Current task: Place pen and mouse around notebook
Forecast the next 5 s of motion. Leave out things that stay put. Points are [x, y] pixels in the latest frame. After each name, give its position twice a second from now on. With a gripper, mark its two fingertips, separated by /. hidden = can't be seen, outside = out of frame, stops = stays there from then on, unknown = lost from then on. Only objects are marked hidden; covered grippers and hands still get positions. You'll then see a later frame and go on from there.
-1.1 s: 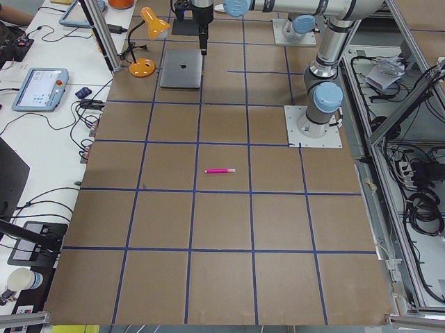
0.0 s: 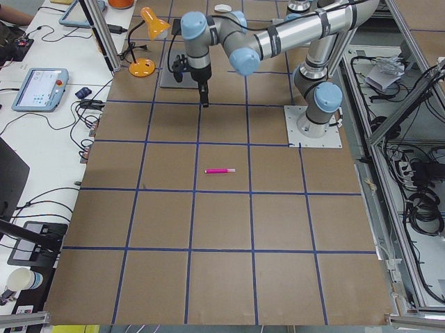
pink pen: [220, 171] [220, 171] [220, 171] [220, 171] [220, 172] [221, 158] [221, 129] [221, 100] [219, 80] [217, 70] [216, 65]
white computer mouse: [222, 8] [222, 8] [222, 8] [222, 8] [222, 8] [216, 10] [204, 14] [191, 18] [188, 24] stops
right black gripper: [206, 108]/[205, 97] [212, 134]/[211, 123] [218, 160]/[217, 148] [222, 180]/[222, 169] [222, 177]/[222, 171] [222, 160]/[222, 157] [223, 130]/[221, 128] [223, 100]/[220, 98] [221, 80]/[218, 79] [219, 69]/[215, 69] [218, 64]/[214, 64]
left black gripper: outside outside outside [218, 11]/[218, 5] [221, 11]/[221, 6] [215, 13]/[215, 8] [202, 17]/[203, 12] [189, 21]/[190, 16] [186, 27]/[186, 22] outside outside

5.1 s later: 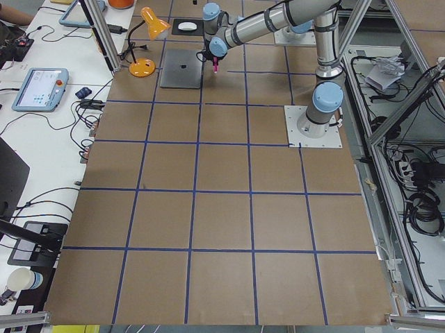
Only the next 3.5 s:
right black gripper: [218, 64]/[213, 64] [220, 65]/[213, 65] [223, 67]/[213, 67] [221, 69]/[211, 68] [215, 74]/[207, 69] [210, 72]/[205, 65] [207, 65]/[206, 57] [205, 60]/[204, 52]

